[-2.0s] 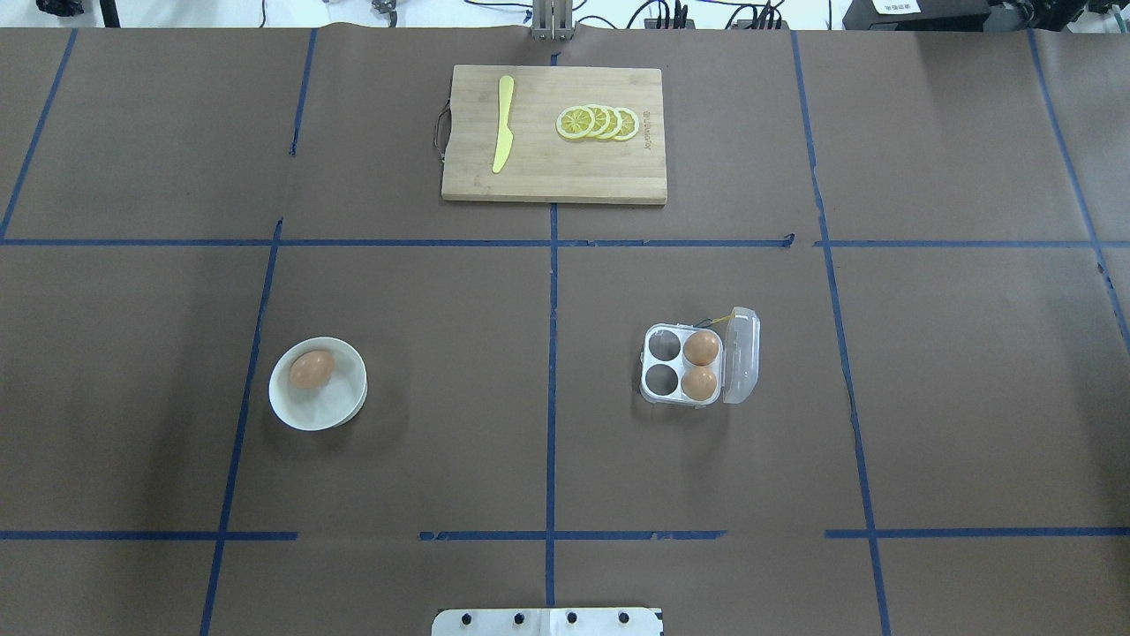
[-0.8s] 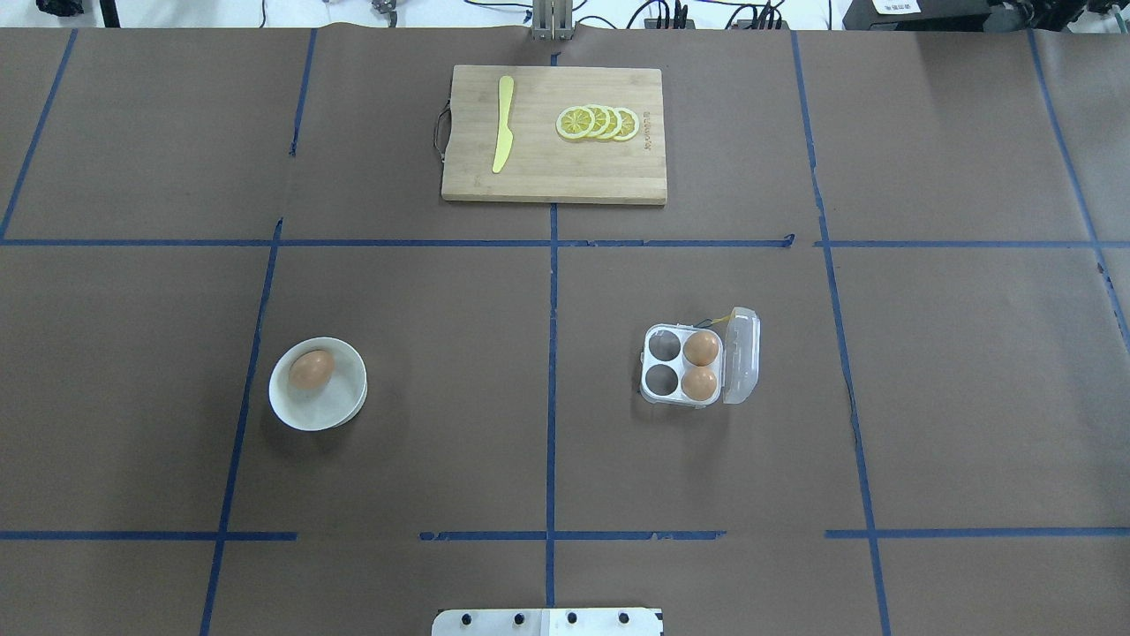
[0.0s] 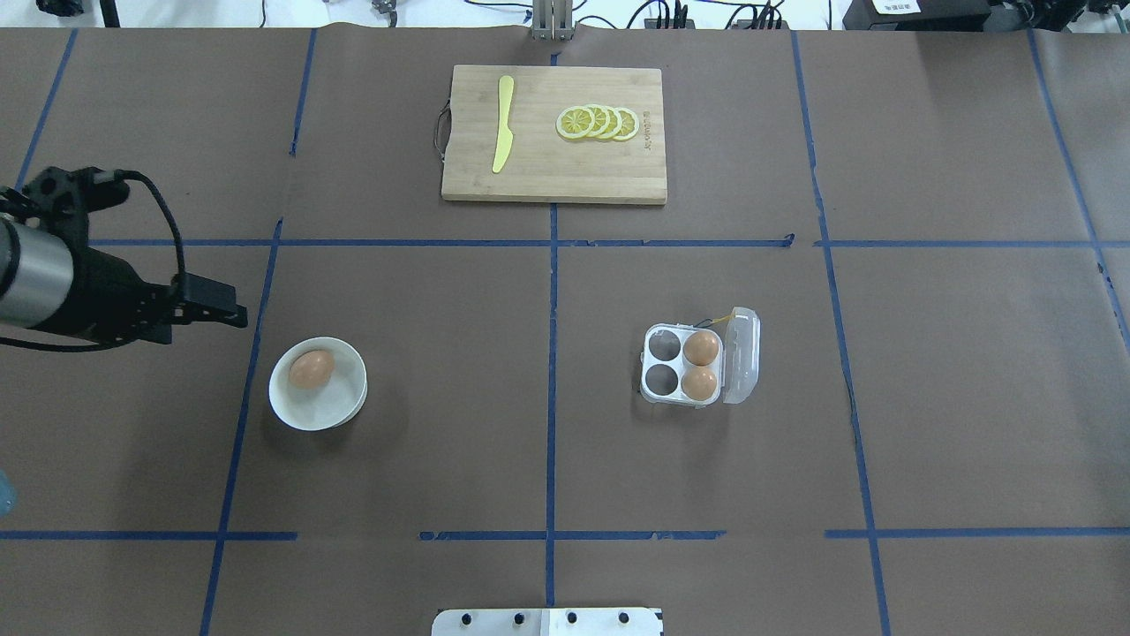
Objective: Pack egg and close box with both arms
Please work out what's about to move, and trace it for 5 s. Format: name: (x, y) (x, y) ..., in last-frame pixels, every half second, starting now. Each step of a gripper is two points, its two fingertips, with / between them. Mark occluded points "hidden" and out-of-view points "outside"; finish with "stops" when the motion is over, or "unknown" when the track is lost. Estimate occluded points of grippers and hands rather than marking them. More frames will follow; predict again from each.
robot's left gripper: (202, 345)/(271, 329) (272, 367)/(336, 350) (279, 379)/(339, 364) (286, 387)/(344, 373) (289, 387)/(347, 373) (289, 383)/(347, 370) (287, 381)/(345, 369) (289, 380)/(342, 369) (291, 376)/(337, 366) (290, 372)/(337, 361) (312, 362)/(363, 351)

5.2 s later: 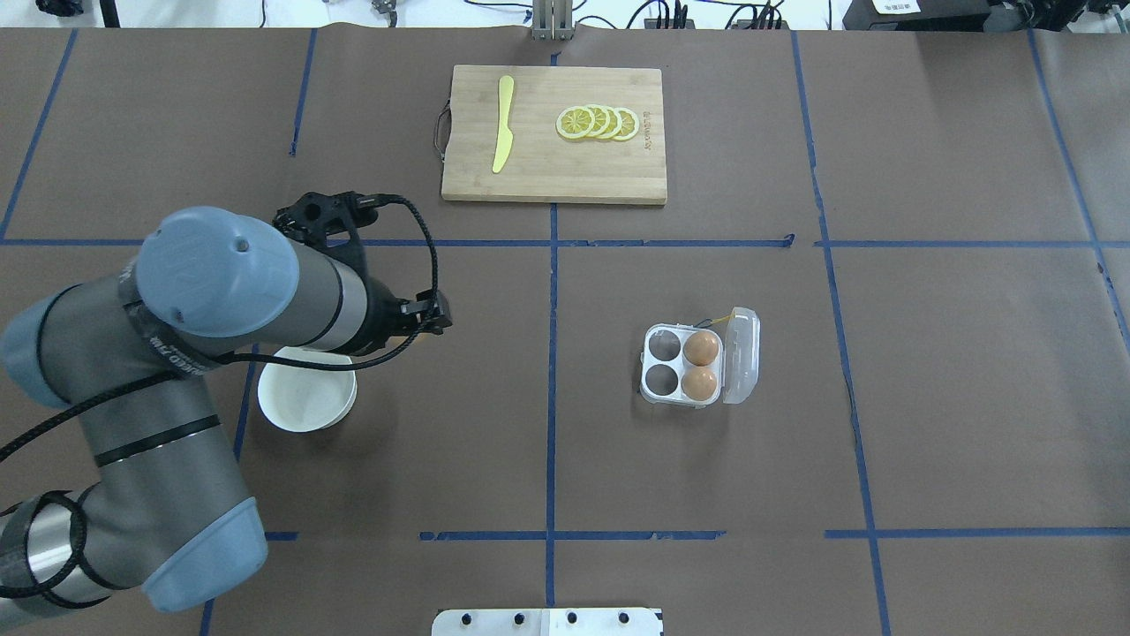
brown egg: hidden (636, 325) (657, 338) (672, 355) (669, 365) stops
robot's left gripper: (384, 337)/(435, 325) (562, 324)/(606, 309) (645, 349)/(688, 335) (655, 364)/(696, 351) (636, 345)/(697, 324) (573, 303)/(638, 280) (446, 234)/(518, 215) (316, 141)/(392, 125) (253, 114)/(330, 103) (199, 123)/(276, 122) (116, 128)/(192, 137)
robot's right gripper: outside outside outside outside outside (1120, 256)/outside (1004, 286)/(1035, 291) (907, 334)/(907, 334) (795, 360)/(795, 360) (651, 362)/(651, 362) (586, 335)/(612, 337)

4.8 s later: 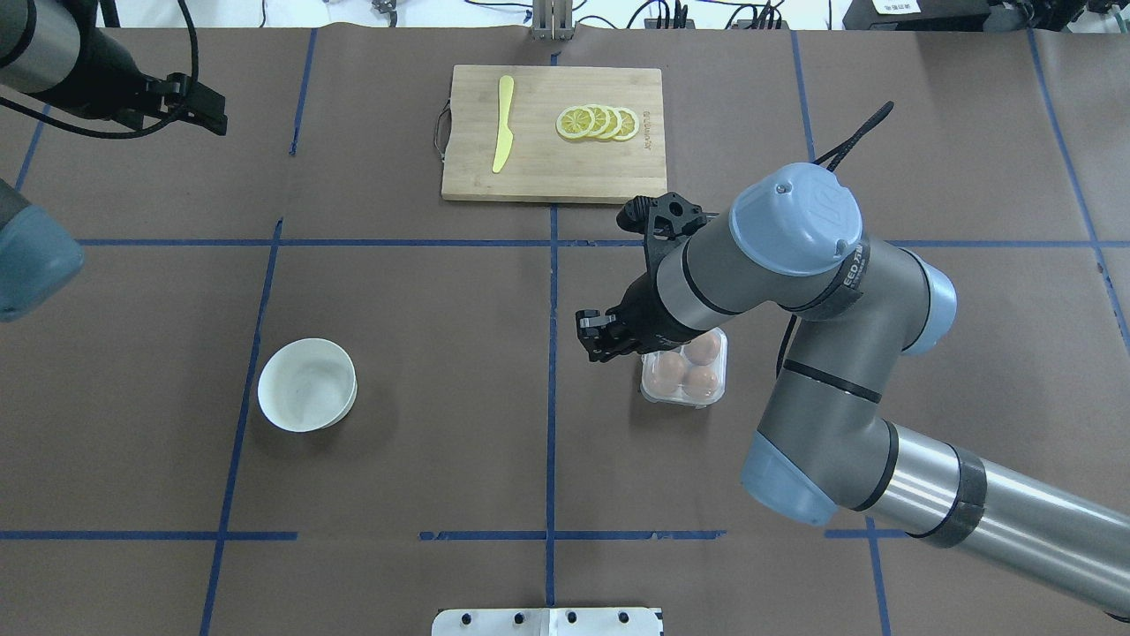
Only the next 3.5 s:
robot's left gripper: (145, 122)/(222, 127) (49, 127)/(126, 142) outside outside outside outside outside outside
robot's right gripper: (596, 353)/(602, 353) (638, 275)/(695, 282) (849, 240)/(919, 228) (1109, 239)/outside outside outside outside outside

